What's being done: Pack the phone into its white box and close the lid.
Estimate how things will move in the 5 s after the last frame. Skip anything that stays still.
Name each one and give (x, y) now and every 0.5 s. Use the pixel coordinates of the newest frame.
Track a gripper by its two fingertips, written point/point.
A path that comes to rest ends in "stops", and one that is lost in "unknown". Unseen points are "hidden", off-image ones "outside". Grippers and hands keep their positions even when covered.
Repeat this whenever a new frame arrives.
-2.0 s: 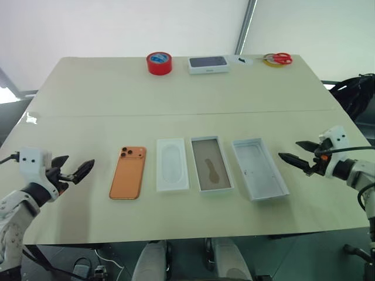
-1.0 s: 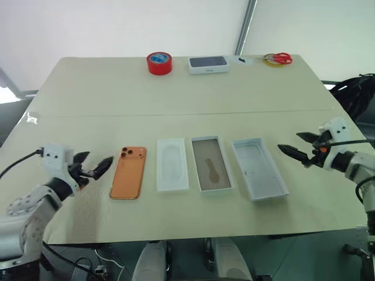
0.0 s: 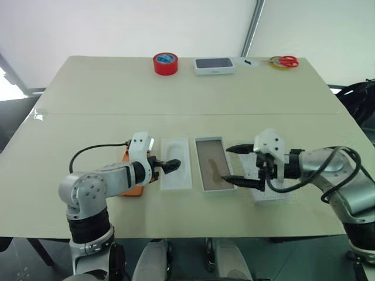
white insert tray: (176, 163) (170, 153) (163, 140) (156, 127) (183, 143) (189, 157) (188, 157) (187, 156) stops
white box base with brown interior: (216, 164) (209, 162) (201, 158) (190, 155) (189, 157) (190, 157) (188, 158) (187, 157) stops
left gripper: (178, 164)/(181, 162) (166, 153)/(169, 150) (155, 141)/(156, 137) (145, 129)/(146, 126) (171, 145)/(173, 141) (178, 155)/(182, 152) (166, 148)/(170, 143) (143, 157)/(158, 159) (135, 164)/(153, 179) (135, 162)/(153, 177) (94, 163)/(116, 163)
right gripper: (226, 150)/(221, 177) (215, 161)/(211, 185) (204, 168)/(200, 184) (192, 174)/(187, 183) (213, 155)/(211, 170) (215, 154)/(213, 169) (209, 145)/(208, 149) (194, 141)/(193, 143) (180, 140)/(180, 143) (179, 141)/(178, 143) (166, 158)/(165, 160)

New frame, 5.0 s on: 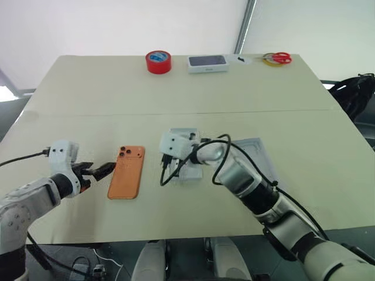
orange phone: (127, 172) (130, 172) (137, 172) (139, 169) (140, 167) (138, 168) (137, 170) (136, 167) (146, 151) (171, 137) (187, 146)
left gripper: (94, 163)/(116, 163) (116, 175)/(132, 173) (128, 177)/(144, 175) (135, 177)/(149, 175) (142, 178)/(154, 176) (139, 177)/(152, 174) (137, 172)/(145, 167) (133, 170)/(138, 166) (140, 155)/(144, 151) (165, 140)/(168, 136) (182, 147)/(185, 144)
right gripper: (166, 158)/(165, 160) (148, 167)/(148, 170) (151, 168)/(151, 171) (152, 167)/(152, 170) (153, 166)/(153, 169) (151, 167)/(151, 170) (150, 168)/(150, 171) (149, 162)/(149, 165) (168, 146)/(168, 148) (213, 139)/(213, 141) (235, 148)/(235, 150)

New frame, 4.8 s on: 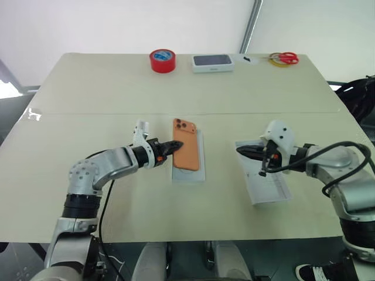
orange phone: (186, 145) (188, 149) (189, 152) (189, 153) (190, 153) (205, 157) (236, 169) (240, 171) stops
white box base with brown interior: (189, 156) (189, 155) (189, 155) (189, 155) (191, 154) (206, 159) (237, 170) stops
white box lid with phone picture: (264, 172) (264, 172) (264, 172) (264, 172) (264, 172) (269, 173) (284, 174) (287, 176) stops
left gripper: (180, 146)/(183, 143) (184, 149)/(188, 145) (178, 144)/(183, 139) (159, 149)/(163, 146) (162, 158)/(164, 156) (188, 165)/(190, 163) (217, 177)/(219, 175) (221, 178)/(223, 176) (209, 169)/(211, 167) (191, 152)/(193, 150) (202, 177)/(203, 176)
right gripper: (236, 149)/(236, 150) (234, 148)/(234, 150) (229, 149)/(229, 150) (217, 149)/(217, 150) (208, 151)/(208, 153) (219, 157)/(219, 160) (250, 167)/(250, 170) (255, 170)/(255, 172) (266, 164)/(262, 170) (278, 153)/(267, 164) (281, 167)/(266, 173)

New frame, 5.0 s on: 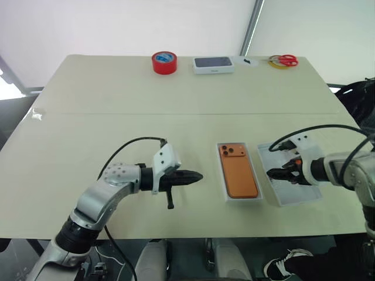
white box lid with phone picture: (289, 174) (285, 174) (285, 174) (286, 171) (261, 138) (216, 140) (208, 162) (219, 169) (230, 171) (232, 174) (234, 174)
left gripper: (202, 177)/(203, 176) (201, 178)/(202, 176) (202, 176)/(203, 175) (202, 175)/(203, 174) (189, 163)/(190, 162) (171, 155)/(172, 153) (179, 162)/(180, 161) (202, 168)/(203, 166) (214, 168)/(215, 166) (207, 177)/(209, 175) (208, 181)/(209, 179)
right gripper: (281, 167)/(266, 173) (285, 163)/(270, 168) (278, 169)/(264, 173) (272, 170)/(264, 172) (249, 137)/(246, 138) (208, 134)/(206, 135) (204, 153)/(201, 154) (225, 146)/(224, 148) (247, 143)/(246, 144) (254, 157)/(253, 159) (256, 168)/(256, 170)

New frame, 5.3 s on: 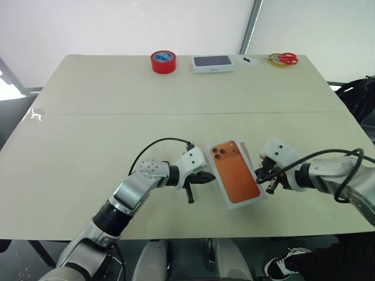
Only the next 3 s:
left gripper: (215, 179)/(216, 177) (219, 169)/(220, 167) (217, 164)/(219, 163) (217, 157)/(218, 156) (214, 149)/(215, 148) (166, 142)/(167, 142) (128, 148)/(129, 150)
right gripper: (254, 172)/(254, 174) (258, 169)/(258, 172) (257, 169)/(257, 171) (261, 170)/(261, 172) (256, 170)/(256, 172) (273, 147)/(273, 149) (283, 135)/(283, 137)

